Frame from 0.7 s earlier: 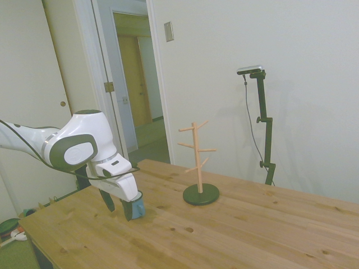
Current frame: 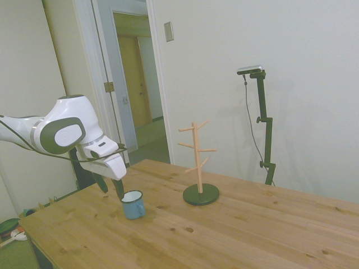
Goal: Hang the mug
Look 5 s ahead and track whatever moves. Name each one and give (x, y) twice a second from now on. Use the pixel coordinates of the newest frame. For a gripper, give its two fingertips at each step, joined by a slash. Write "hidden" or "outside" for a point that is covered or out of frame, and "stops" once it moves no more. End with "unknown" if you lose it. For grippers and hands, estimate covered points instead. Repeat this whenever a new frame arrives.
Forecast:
blue enamel mug: (133, 205) (133, 205) (133, 205) (133, 205) (133, 205) (133, 205) (134, 207) (130, 196) (129, 167) (145, 145) (155, 134)
gripper: (122, 197)/(107, 191) (128, 188)/(115, 183) (132, 198)/(120, 193) (134, 199)/(122, 195) (133, 201)/(122, 196) (132, 201)/(126, 199) (130, 203)/(129, 203) (126, 201)/(126, 201) (123, 170)/(123, 170) (137, 143)/(137, 143) (149, 135)/(149, 135)

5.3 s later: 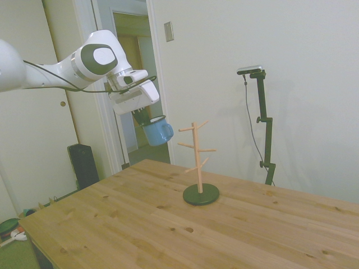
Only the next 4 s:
blue enamel mug: (158, 131) (162, 131) (164, 129) (165, 129) (169, 128) (172, 129) (177, 131) (182, 136) (183, 143)
gripper: (150, 132)/(150, 132) (154, 132)/(154, 132) (156, 131)/(156, 131) (158, 130)/(158, 130) (162, 128)/(162, 128) (165, 128)/(165, 128) (169, 131)/(169, 131) (172, 131)/(172, 132) (173, 127)/(165, 128)

